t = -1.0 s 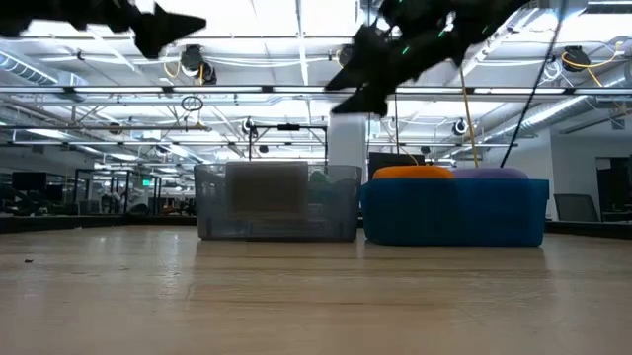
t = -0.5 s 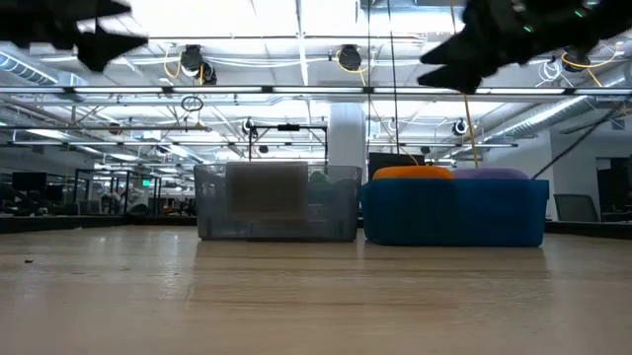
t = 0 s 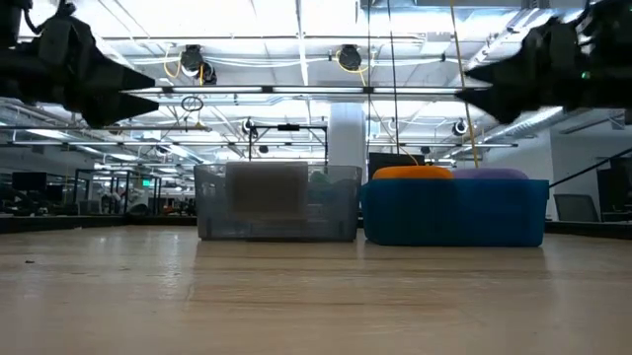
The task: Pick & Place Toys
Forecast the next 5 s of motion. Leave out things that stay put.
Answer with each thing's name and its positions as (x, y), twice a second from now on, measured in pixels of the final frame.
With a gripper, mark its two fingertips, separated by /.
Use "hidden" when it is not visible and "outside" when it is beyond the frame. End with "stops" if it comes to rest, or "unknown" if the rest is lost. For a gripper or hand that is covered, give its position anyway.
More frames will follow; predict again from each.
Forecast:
robot's right gripper: (462, 106)/(455, 123) (465, 132)/(461, 139) (469, 128)/(469, 135) stops

